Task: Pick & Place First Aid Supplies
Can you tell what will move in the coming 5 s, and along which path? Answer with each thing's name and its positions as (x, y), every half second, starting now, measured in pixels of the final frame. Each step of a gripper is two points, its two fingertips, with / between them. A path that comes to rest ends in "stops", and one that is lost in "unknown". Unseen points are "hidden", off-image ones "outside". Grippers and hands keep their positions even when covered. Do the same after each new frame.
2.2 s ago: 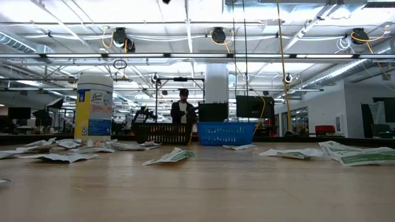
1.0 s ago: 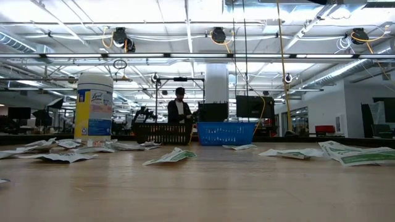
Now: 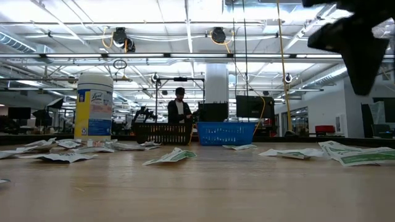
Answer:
green-printed white bandage packet: (369, 157) (364, 154) (362, 153) hidden hidden hidden hidden hidden hidden hidden (149, 11)
green-printed white bandage packet: (347, 152) (349, 153) (351, 154) (352, 154) stops
robot's left gripper: outside outside outside outside outside outside outside outside outside outside (157, 10)/(157, 10)
robot's right gripper: outside/(371, 85) (383, 135)/(352, 131) (382, 146)/(350, 141) (360, 143)/(359, 143) (318, 51)/(318, 51) outside outside outside outside outside outside

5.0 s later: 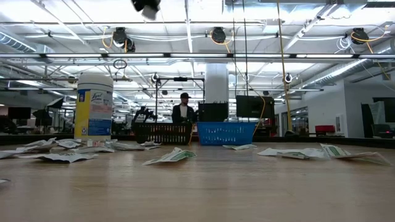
green-printed white bandage packet: (149, 11) (139, 31) (150, 66) (160, 101) hidden hidden hidden hidden hidden hidden hidden
robot's left gripper: (157, 10)/(157, 10) (127, 46)/(127, 46) (146, 88)/(146, 88) (153, 109)/(153, 109) (160, 133)/(160, 133) (164, 124)/(163, 123) (200, 35)/(202, 26) outside outside outside outside
robot's right gripper: outside outside outside outside outside outside outside outside outside outside (340, 25)/(308, 35)

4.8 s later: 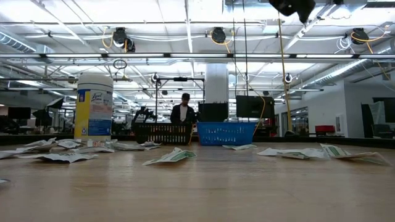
green-printed white bandage packet: (354, 155) (354, 155) (354, 155) (356, 155) (356, 136) (320, 59) hidden hidden hidden hidden hidden
robot's right gripper: outside/(305, 15) (355, 65)/(317, 71) (388, 136)/(343, 134) (388, 148)/(339, 145) (385, 156)/(378, 155) (297, 17)/(297, 17) outside outside outside outside outside

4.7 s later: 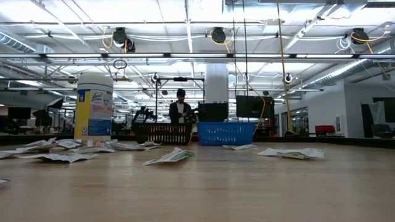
green-printed white bandage packet: hidden hidden hidden hidden (159, 89) (165, 117) hidden hidden hidden hidden hidden
robot's left gripper: outside outside outside (158, 59)/(158, 59) (155, 94)/(155, 94) (164, 131)/(164, 131) (161, 120)/(160, 121) (187, 43)/(191, 37) outside outside outside

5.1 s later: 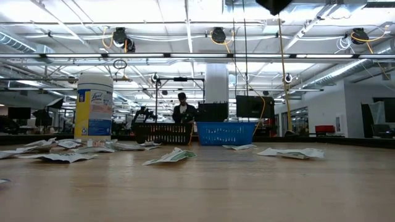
green-printed white bandage packet: (291, 154) (291, 154) (293, 155) (281, 119) (265, 74) hidden hidden hidden hidden hidden hidden
curved white bandage packet: (302, 152) (302, 152) (308, 153) (316, 153) (324, 152) (328, 152) stops
robot's right gripper: outside/(276, 10) (320, 96)/(299, 99) (336, 156)/(313, 153) (321, 134)/(321, 134) (275, 65)/(275, 65) outside outside outside outside outside outside

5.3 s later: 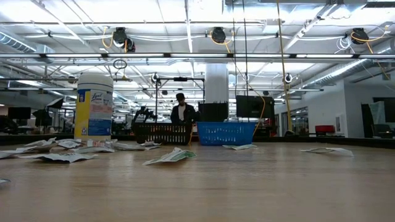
green-printed white bandage packet: hidden hidden (154, 91) (168, 113) (171, 118) hidden hidden hidden hidden hidden hidden
robot's left gripper: outside (149, 60)/(149, 60) (148, 95)/(148, 95) (162, 123)/(162, 123) (163, 130)/(162, 130) (177, 96)/(178, 93) (193, 5)/outside outside outside outside outside
robot's right gripper: outside outside outside outside outside outside outside outside outside/(266, 8) (302, 34)/(318, 38) (310, 97)/(329, 97)

